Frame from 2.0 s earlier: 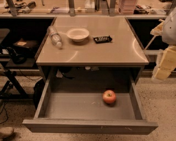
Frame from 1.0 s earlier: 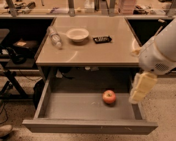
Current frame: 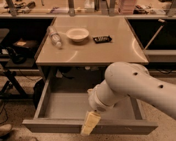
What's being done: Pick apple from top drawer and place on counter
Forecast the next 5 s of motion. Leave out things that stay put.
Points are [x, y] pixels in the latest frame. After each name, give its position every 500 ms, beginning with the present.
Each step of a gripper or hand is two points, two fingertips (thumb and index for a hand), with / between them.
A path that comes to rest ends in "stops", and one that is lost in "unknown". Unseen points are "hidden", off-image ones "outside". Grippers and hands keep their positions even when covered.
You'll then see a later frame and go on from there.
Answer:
robot gripper: [84, 134]/[88, 91] [93, 123]/[98, 82] [105, 99]/[116, 58] [106, 93]/[117, 53] [106, 92]/[118, 52] [103, 90]/[115, 51] [103, 91]/[114, 52] [112, 91]/[120, 57] [111, 96]/[116, 62] [110, 101]/[114, 66] [109, 99]/[114, 68]

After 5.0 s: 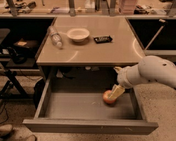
red apple: [109, 97] [109, 97] [109, 97] [109, 97] [110, 97] [110, 96] [111, 97] [112, 90] [121, 75] [125, 72] [123, 61]
robot gripper: [109, 99]/[114, 68] [109, 103]/[113, 70] [107, 108]/[111, 77] [106, 109]/[109, 82] [105, 106]/[107, 84] [104, 103]/[106, 87] [104, 103]/[106, 89] [105, 98]/[107, 80] [111, 84]/[115, 63] [114, 82]/[120, 59] [113, 72]/[119, 47]

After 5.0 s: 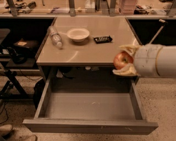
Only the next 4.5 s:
red apple: [123, 61] [134, 31] [134, 17] [114, 22] [93, 30] [99, 36] [111, 42] [111, 43] [111, 44] [110, 45]
black VR controller: hidden [5, 99] [8, 99] [7, 104] hidden hidden hidden hidden hidden hidden
robot gripper: [113, 72]/[119, 47] [124, 44]/[128, 19] [126, 29]/[128, 7] [108, 32]/[107, 14] [88, 38]/[88, 22] [94, 43]/[95, 28] [106, 49]/[107, 34] [107, 50]/[108, 33] [107, 52]/[108, 31] [107, 53]/[109, 29]
human hand: outside [0, 104]/[13, 104] [5, 104]/[13, 107] [3, 108]/[9, 112] outside outside outside outside outside outside

